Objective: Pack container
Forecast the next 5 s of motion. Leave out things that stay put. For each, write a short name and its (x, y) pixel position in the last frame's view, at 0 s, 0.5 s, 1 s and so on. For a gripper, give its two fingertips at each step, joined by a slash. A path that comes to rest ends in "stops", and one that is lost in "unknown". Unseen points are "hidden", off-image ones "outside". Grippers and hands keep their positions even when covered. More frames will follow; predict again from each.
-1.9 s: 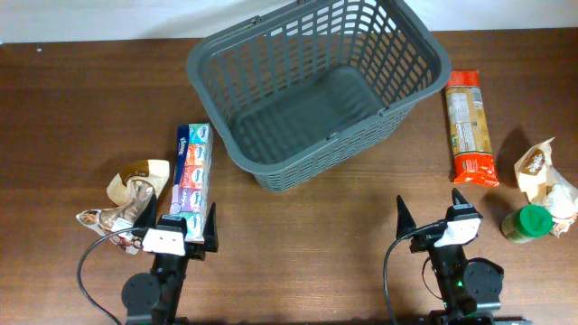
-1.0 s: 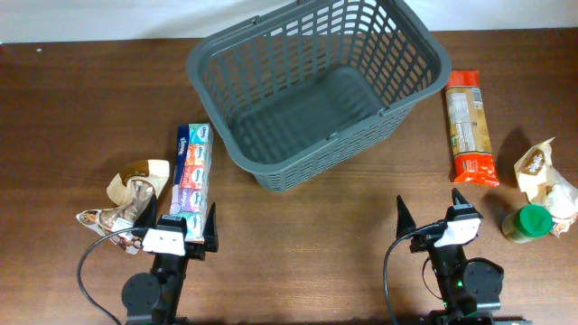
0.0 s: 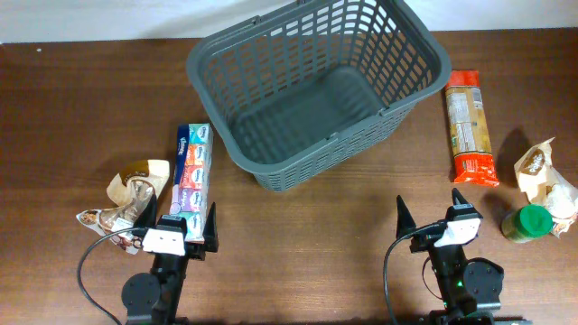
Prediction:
robot's left gripper: (162, 198)/(211, 204) (162, 198)/(211, 204) (195, 199)/(238, 219) (218, 209)/(253, 235) (169, 229)/(222, 250) (138, 244)/(198, 252) (142, 196)/(203, 208) (150, 224)/(211, 250) (147, 217)/(210, 245) (184, 218)/(234, 254) (160, 170)/(222, 191)
robot's right gripper: (402, 198)/(449, 190) (402, 198)/(449, 190) (402, 198)/(449, 190) (397, 196)/(440, 184) (420, 222)/(472, 213) (438, 235)/(495, 225) (447, 157)/(509, 150) (433, 147)/(492, 136) (424, 138)/(480, 126) stops

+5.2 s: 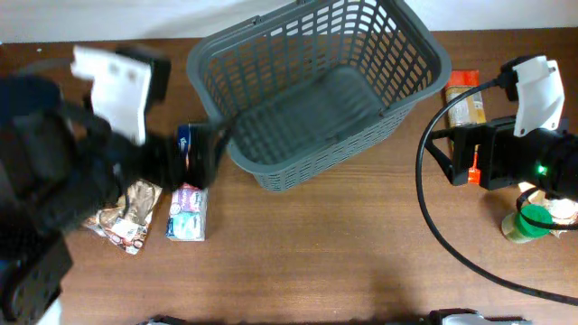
robot's left gripper: (165, 96)/(232, 122) (288, 76)/(352, 130) (312, 138)/(367, 191) (287, 134)/(346, 177) (280, 157)/(333, 186) (320, 192)/(320, 192) (316, 188)/(316, 188) (318, 197)/(318, 197) (320, 191)/(320, 191) (306, 178)/(306, 178) (281, 165)/(281, 165)
robot's right gripper: (427, 139)/(485, 126) (427, 139)/(484, 126) (419, 84)/(475, 72) (400, 56)/(449, 48) (394, 55)/(441, 47) (415, 56)/(415, 56) (407, 76)/(407, 76) (409, 83)/(409, 83) (409, 94)/(409, 94) (390, 102)/(390, 102) (388, 111)/(388, 111)

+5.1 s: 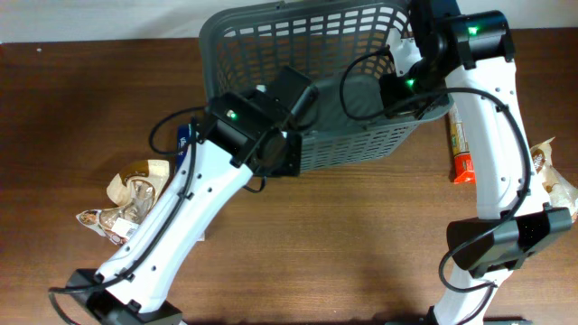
grey plastic basket: (324, 85) (325, 83) (326, 82) (325, 82) (324, 82) (324, 82) (324, 82) (324, 82) (324, 82) (314, 82) (311, 82)
robot's left gripper: (274, 163)/(274, 163) (251, 153)/(251, 153) (243, 150)/(243, 150) (205, 149)/(205, 149) (127, 215)/(127, 215) (127, 225)/(127, 225) stops
robot's right gripper: (388, 112)/(388, 112) (390, 117)/(390, 117) (390, 115)/(390, 115) (449, 43)/(452, 43) (511, 36)/(512, 36) (477, 51)/(477, 51) (462, 52)/(462, 52) (451, 55)/(451, 55) (441, 55)/(441, 55) (429, 55)/(430, 55) (428, 56)/(428, 56)

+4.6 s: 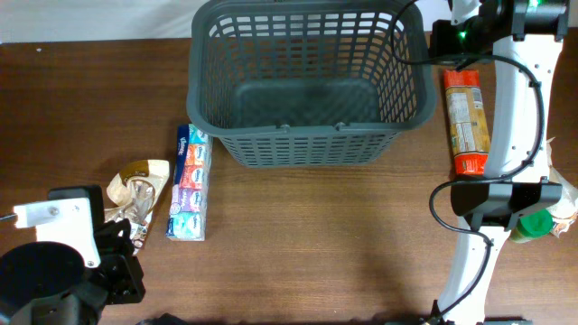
robot's left gripper: (127, 226)/(127, 226) (127, 225)/(127, 225) (123, 225)/(126, 225) (60, 220)/(92, 214) outside/(73, 203) outside/(84, 204) stops
robot's right gripper: (429, 55)/(429, 55) (428, 56)/(428, 56) (434, 59)/(434, 59) (499, 46)/(526, 49) (554, 127)/outside (542, 181)/outside (551, 181)/outside (549, 183)/outside (534, 197)/(573, 237) (538, 205)/(573, 245) (526, 197)/(558, 235)

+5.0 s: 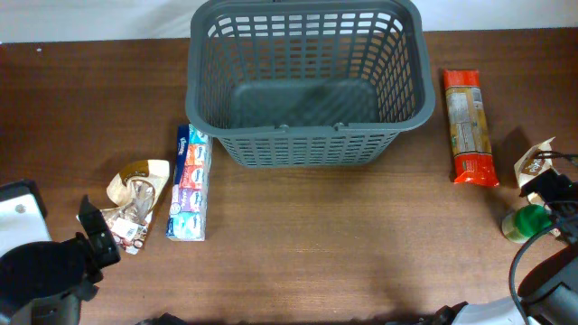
robot's right gripper: (526, 197)/(558, 235) (513, 206)/(544, 243) (514, 206)/(544, 243) (516, 204)/(546, 241) (517, 203)/(547, 239) (518, 202)/(548, 238) (509, 209)/(538, 245) (511, 206)/(540, 243) (509, 208)/(538, 244) (508, 209)/(536, 244) (511, 217)/(529, 239)

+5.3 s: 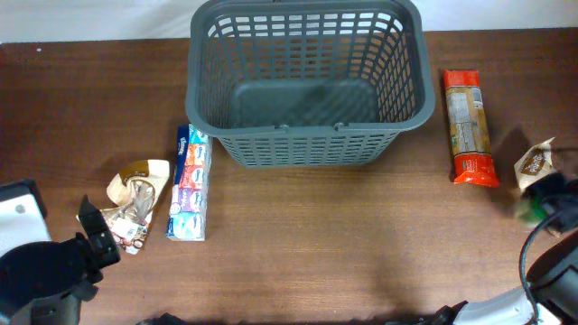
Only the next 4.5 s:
green-lidded jar: (539, 209) (569, 82) (506, 52) (421, 54) (366, 65) (355, 87) (350, 103) (351, 107) (350, 110) (348, 112)
robot's right gripper: (529, 196)/(547, 220) outside outside (354, 33)/(382, 36) (352, 59)/(380, 60) (338, 81)/(365, 79) (334, 105)/(359, 103) (335, 106)/(360, 103) (333, 112)/(359, 109) (327, 113)/(366, 109)

